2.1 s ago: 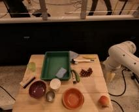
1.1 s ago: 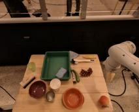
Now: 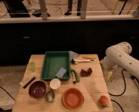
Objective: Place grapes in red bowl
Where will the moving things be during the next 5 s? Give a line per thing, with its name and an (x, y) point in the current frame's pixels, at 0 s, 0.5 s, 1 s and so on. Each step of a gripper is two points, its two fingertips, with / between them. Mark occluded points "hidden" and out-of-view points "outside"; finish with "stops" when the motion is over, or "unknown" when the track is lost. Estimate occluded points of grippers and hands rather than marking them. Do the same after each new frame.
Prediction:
robot's right gripper: (105, 79)/(100, 64) (103, 78)/(97, 63) (103, 76)/(97, 62) (102, 75)/(96, 61) (102, 74)/(95, 61) (101, 74)/(94, 61) (99, 75)/(93, 62) (98, 75)/(91, 63) (97, 76)/(90, 63) (95, 76)/(88, 64) (93, 77)/(87, 65)

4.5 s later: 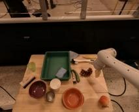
robot's right gripper: (95, 76)/(88, 64) (93, 77)/(87, 65) (92, 77)/(86, 66) (92, 78)/(86, 66) (92, 79)/(87, 68) (92, 79)/(87, 68) (93, 80)/(87, 68) stops

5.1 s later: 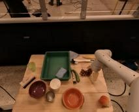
bunch of red grapes: (86, 73) (86, 73) (86, 73) (86, 73) (86, 73) (86, 73) (87, 73) (87, 74) (89, 74) (91, 75) (93, 75)
robot's right gripper: (93, 80)/(86, 69) (92, 80)/(86, 69) (92, 80)/(86, 69) (92, 80)/(86, 69) (92, 80)/(86, 69) (92, 79)/(87, 70) (92, 78)/(88, 71) (91, 75)/(90, 73) (93, 73)/(92, 72) (94, 72)/(94, 71) (95, 72)/(95, 71)

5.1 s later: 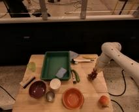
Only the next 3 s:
bunch of red grapes: (93, 75) (95, 76) (95, 77) (95, 78) (94, 79) (93, 81) (92, 83)
robot's right gripper: (95, 72)/(95, 71) (96, 73)/(95, 72) (96, 74)/(96, 73) (96, 76)/(95, 75) (96, 77)/(95, 76) (94, 79)/(93, 78) (93, 81)/(92, 80)

